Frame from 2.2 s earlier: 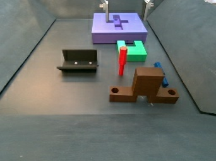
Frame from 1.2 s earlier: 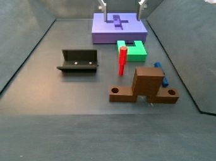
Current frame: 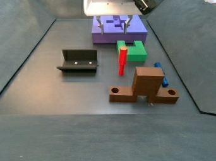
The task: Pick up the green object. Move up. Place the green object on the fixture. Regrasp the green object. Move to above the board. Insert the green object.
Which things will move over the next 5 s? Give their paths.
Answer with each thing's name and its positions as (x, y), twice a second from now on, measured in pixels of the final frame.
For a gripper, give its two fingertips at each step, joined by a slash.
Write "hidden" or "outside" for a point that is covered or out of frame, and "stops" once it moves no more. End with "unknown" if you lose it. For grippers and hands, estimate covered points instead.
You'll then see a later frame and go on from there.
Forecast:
green U-shaped block: (132, 51) (132, 51) (132, 51) (132, 51) (132, 51) (132, 51) (133, 51) (136, 52) (134, 47) (134, 37) (117, 21)
gripper: (102, 33)/(123, 32) (104, 36)/(124, 36) (108, 39)/(128, 40) (109, 44)/(128, 44) (110, 46)/(129, 46) (116, 46)/(124, 46) (117, 45)/(125, 45) (119, 47)/(128, 47) (118, 40)/(127, 40) (118, 33)/(127, 34) (101, 17)/(111, 18)

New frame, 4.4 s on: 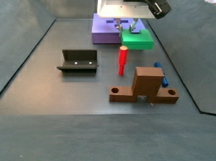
green U-shaped block: (137, 40) (121, 24) (105, 11) (94, 9) (84, 9) (80, 20) (75, 31) (73, 40) (76, 47) (78, 51) (79, 52)
gripper: (119, 35)/(128, 35) (104, 20)/(114, 22) (90, 1)/(100, 2) outside outside (63, 10)/(74, 10) (59, 21)/(71, 21) (56, 27)/(67, 28) (59, 33)/(71, 34) (63, 40)/(74, 41) (65, 42)/(75, 43)

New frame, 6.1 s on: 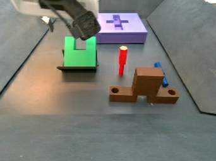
gripper: (51, 29)/(77, 32) (53, 28)/(78, 30) (52, 25)/(77, 26) (47, 22)/(73, 23) (45, 22)/(71, 24) (48, 28)/(74, 30) (48, 37)/(74, 38) (53, 42)/(78, 42) (56, 47)/(80, 47) (57, 47)/(80, 47) (63, 47)/(73, 47)

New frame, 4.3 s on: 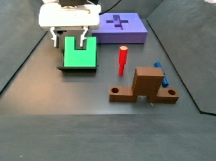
green U-shaped block: (80, 53) (79, 53) (78, 52) (80, 52) (76, 46) (66, 2) hidden hidden hidden hidden hidden
gripper: (57, 47)/(80, 47) (63, 47)/(74, 47) (62, 47)/(73, 47) (63, 46)/(74, 46) (59, 39)/(70, 39) outside outside outside outside outside outside

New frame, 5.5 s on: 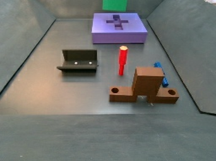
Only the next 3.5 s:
green U-shaped block: (115, 2) (117, 9) (119, 10) (116, 9) (118, 10) (119, 11) (120, 12) (119, 15)
gripper: outside (104, 1)/(113, 2) (106, 3)/(114, 4) (103, 2)/(111, 3) (104, 3)/(112, 4) (106, 4)/(114, 4) (107, 5)/(115, 6) (107, 8)/(115, 9)

